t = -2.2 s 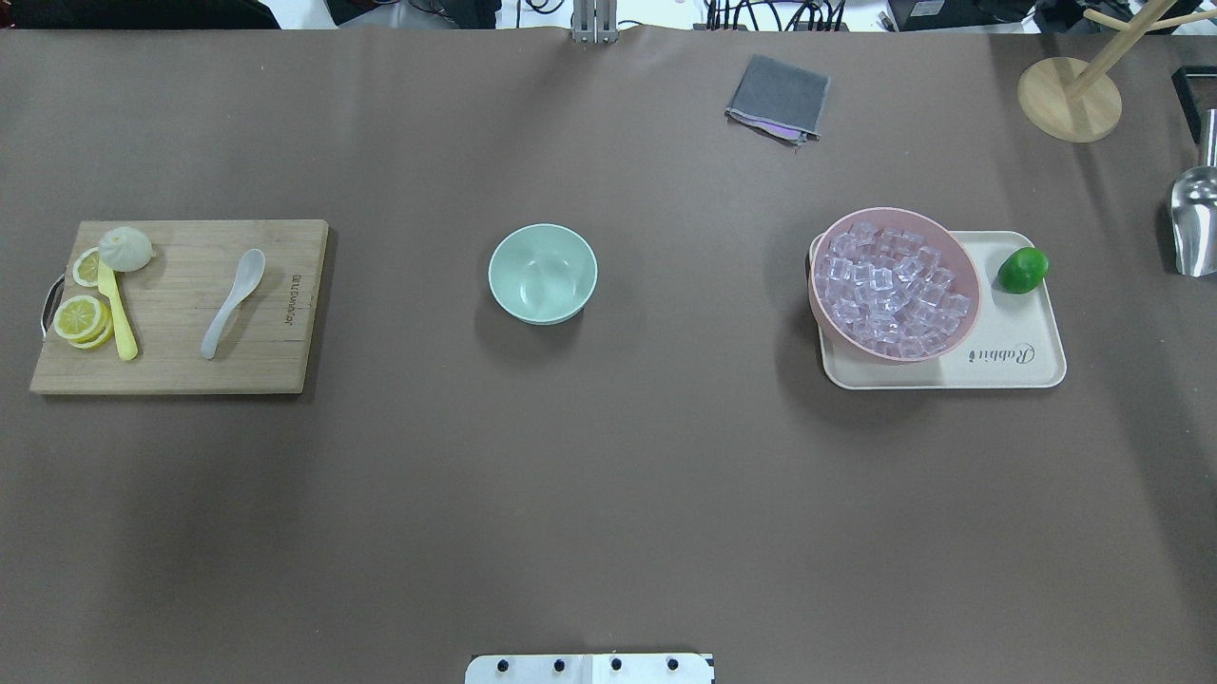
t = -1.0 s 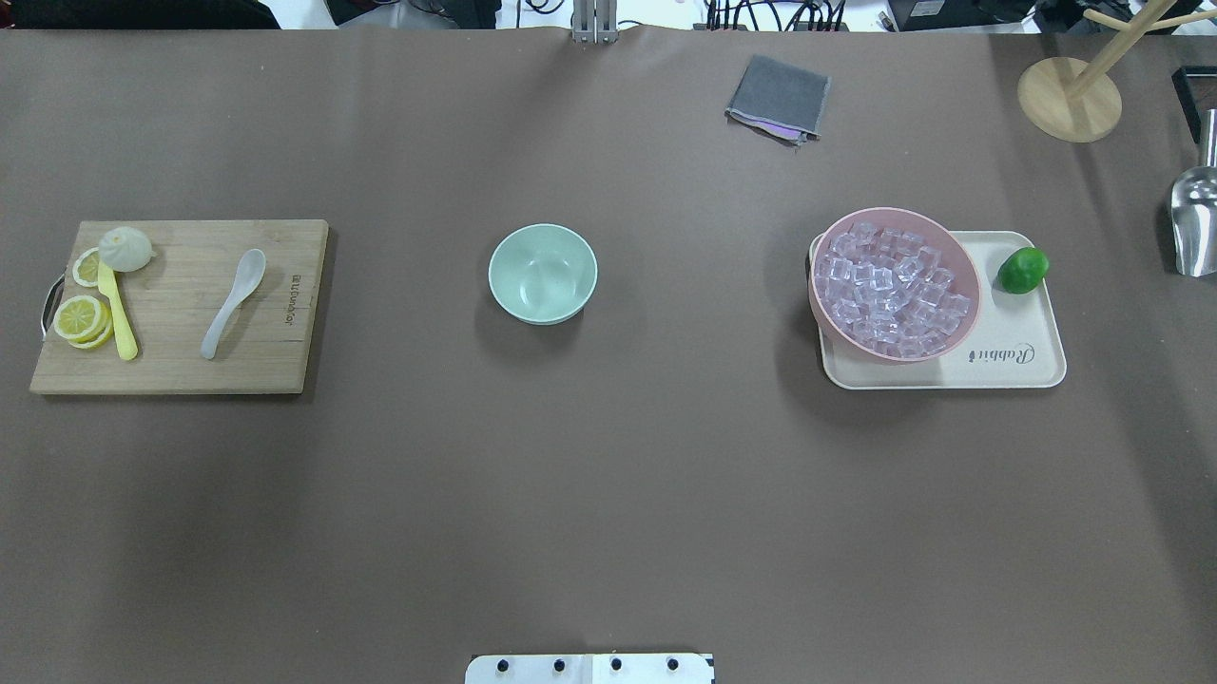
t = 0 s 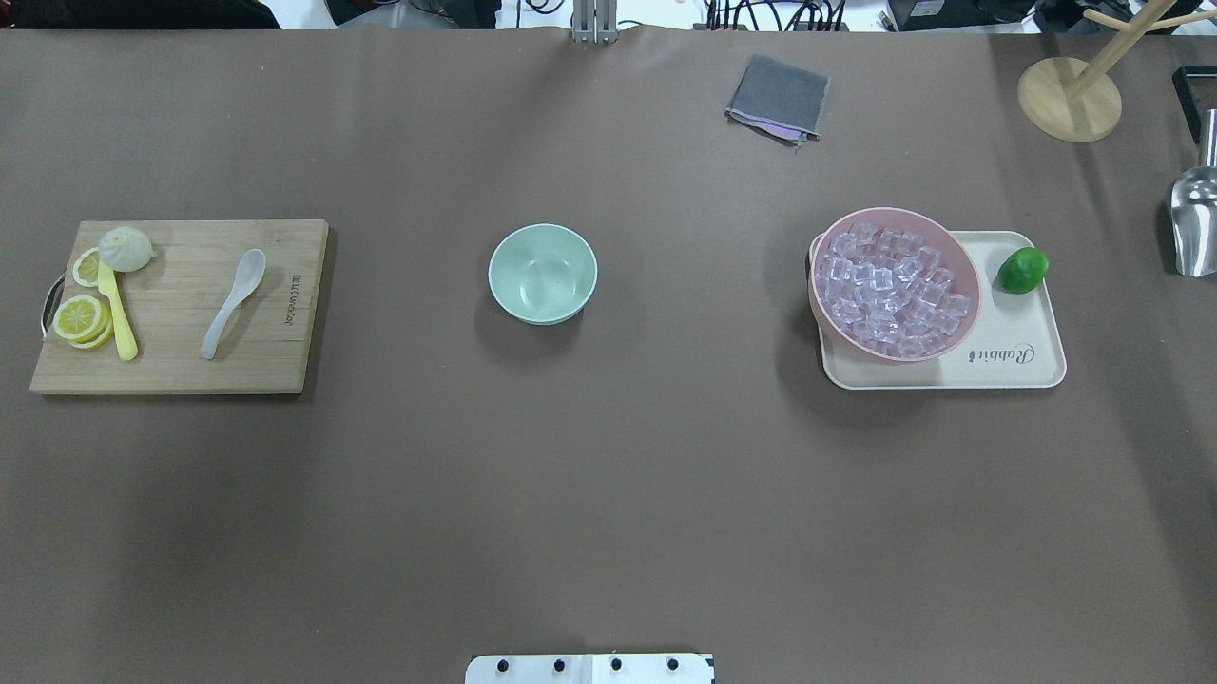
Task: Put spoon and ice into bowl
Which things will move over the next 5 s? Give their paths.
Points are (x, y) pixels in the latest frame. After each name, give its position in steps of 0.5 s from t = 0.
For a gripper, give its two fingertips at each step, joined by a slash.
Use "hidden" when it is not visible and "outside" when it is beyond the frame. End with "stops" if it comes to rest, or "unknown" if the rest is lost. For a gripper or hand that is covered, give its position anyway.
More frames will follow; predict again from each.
robot's left gripper: outside outside outside outside outside outside (17, 136)/(80, 162) (131, 203)/(188, 236) (159, 246)/(219, 272) (176, 283)/(237, 303) (190, 297)/(245, 313)
robot's right gripper: outside outside outside outside outside outside outside outside (1207, 201)/outside (1194, 189)/outside (1187, 186)/outside

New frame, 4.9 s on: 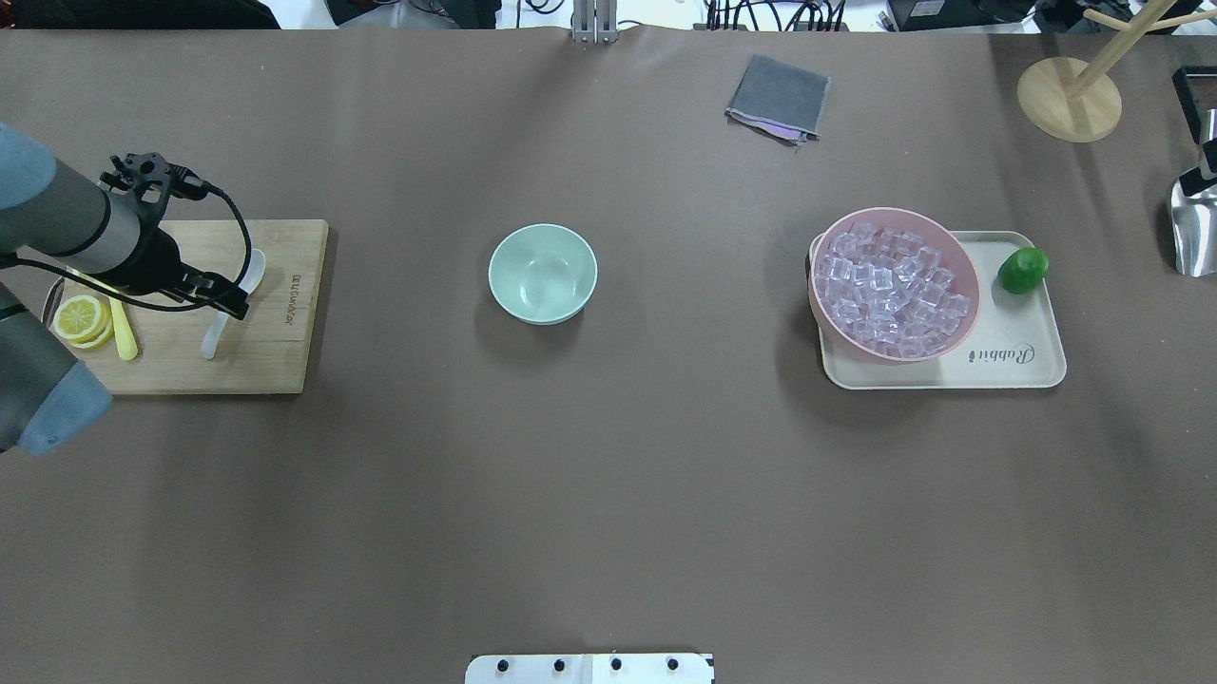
white spoon: (236, 298) (236, 298) (236, 298) (236, 298) (236, 298) (238, 296) (248, 274) (272, 236) (309, 193) (328, 176) (354, 179)
robot's left gripper: (186, 294)/(244, 311) (200, 306)/(248, 321) (212, 305)/(251, 319) (210, 309)/(243, 320) (214, 312)/(240, 321) (229, 314)/(239, 318) (237, 296)/(248, 299) (261, 258)/(271, 260) (305, 212)/(317, 213) (322, 198)/(334, 198) (355, 199)/(367, 198)
robot's right gripper: (1187, 187)/outside (1184, 183)/outside (1185, 182)/outside (1186, 183)/outside (1187, 183)/outside (1186, 183)/outside (1162, 157)/outside (1074, 174)/(1154, 178) (960, 235)/(1039, 230) (900, 246)/(973, 238) (864, 250)/(935, 243)

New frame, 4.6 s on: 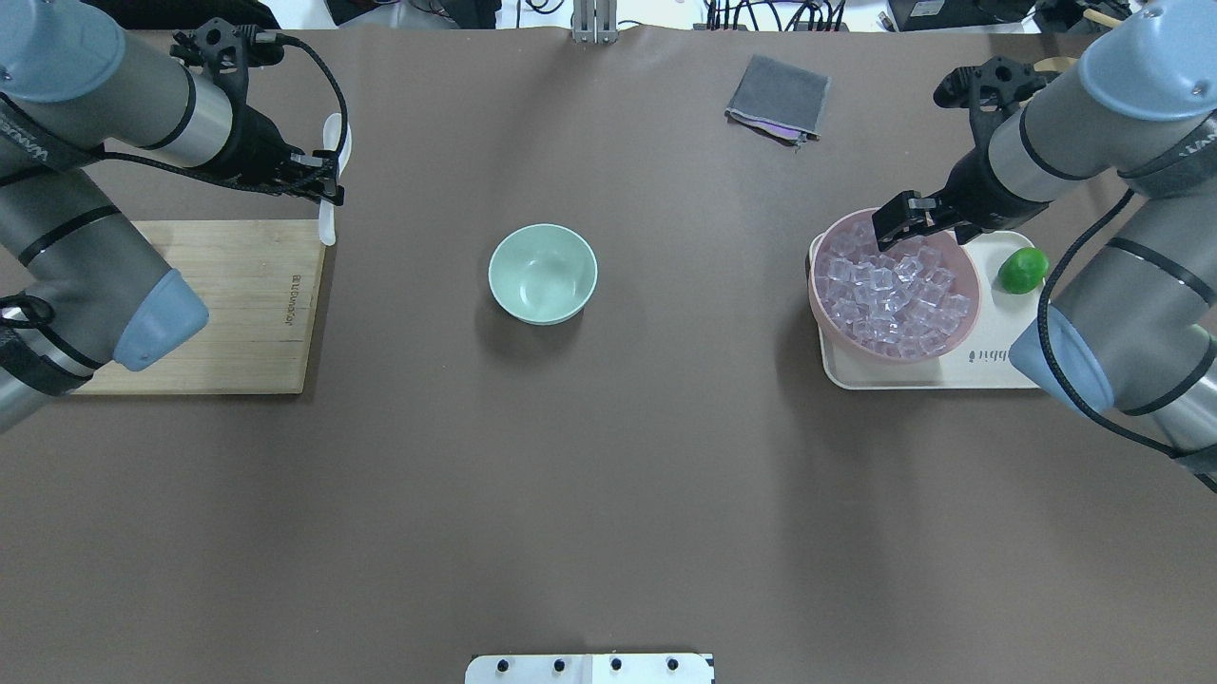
white spoon: (333, 173) (363, 181) (390, 188) (397, 190) (403, 192) (407, 194) (408, 194) (412, 192) (439, 195) (482, 224) (528, 271)
clear ice cube: (863, 277) (863, 277) (863, 277) (863, 277) (863, 277) (864, 278) (865, 279) (870, 273) (881, 251) (877, 232) (859, 222)
robot's left gripper: (329, 197)/(341, 197) (364, 200)/(376, 199) (387, 213)/(399, 213) (402, 217)/(414, 217) (403, 218)/(414, 218) (402, 218)/(414, 218) (403, 218)/(415, 218) (406, 215)/(418, 215) (431, 208)/(443, 208) (486, 252)/(498, 251) (526, 293)/(538, 292)
robot's right gripper: (884, 244)/(956, 236) (862, 253)/(933, 246) (859, 252)/(926, 246) (857, 260)/(920, 253) (851, 270)/(911, 264) (850, 278)/(903, 272) (857, 282)/(887, 277) (862, 271)/(886, 268) (869, 248)/(893, 246) (861, 226)/(885, 225) (843, 215)/(867, 215)

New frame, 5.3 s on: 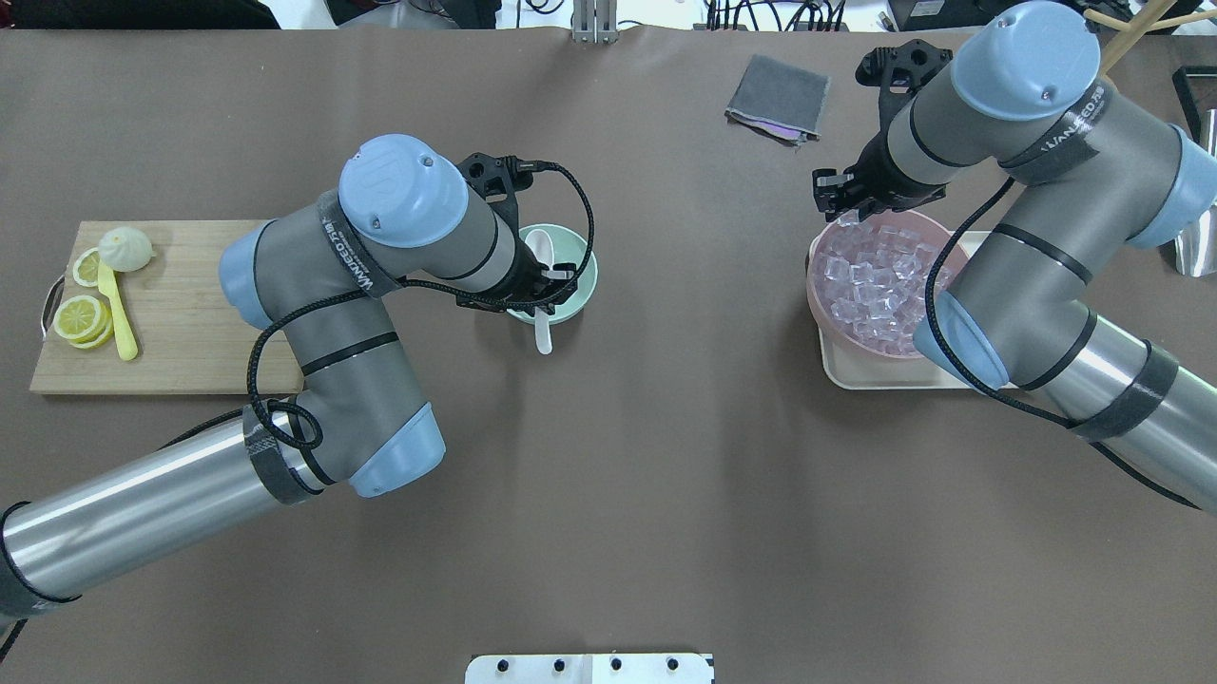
clear ice cube: (848, 217) (835, 212) (808, 206) (744, 213) hidden hidden hidden hidden hidden (561, 277) (561, 277)
robot's left gripper: (537, 307)/(549, 305) (536, 304)/(550, 302) (494, 282)/(563, 273) (435, 214)/(508, 211) (345, 169)/(422, 175) (318, 157)/(397, 165) (318, 158)/(397, 166) (316, 158)/(396, 165) (316, 158)/(395, 166) (299, 150)/(379, 157) (259, 149)/(341, 158)
robot's right gripper: (831, 213)/(855, 213) (819, 212)/(843, 211) (790, 203)/(814, 203) (726, 210)/(751, 212) (652, 234)/(676, 236) (591, 247)/(615, 250) (570, 254)/(593, 257) (556, 258)/(582, 261) (540, 253)/(606, 261) (671, 235)/(744, 240) (863, 232)/(946, 222)

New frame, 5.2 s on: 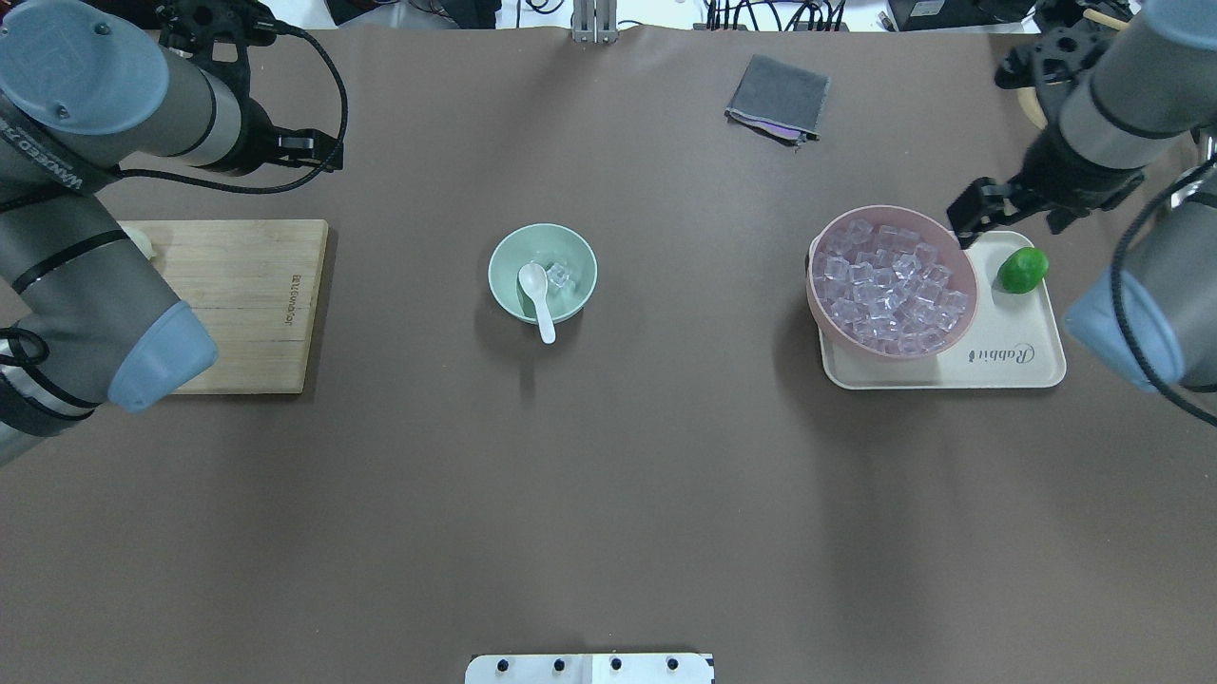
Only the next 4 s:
robot's left gripper: (244, 153)/(325, 161) (63, 103)/(152, 122) outside outside outside outside outside stops
robot's right gripper: (962, 241)/(1047, 226) (1163, 271)/outside (1189, 257)/outside outside outside outside outside stops

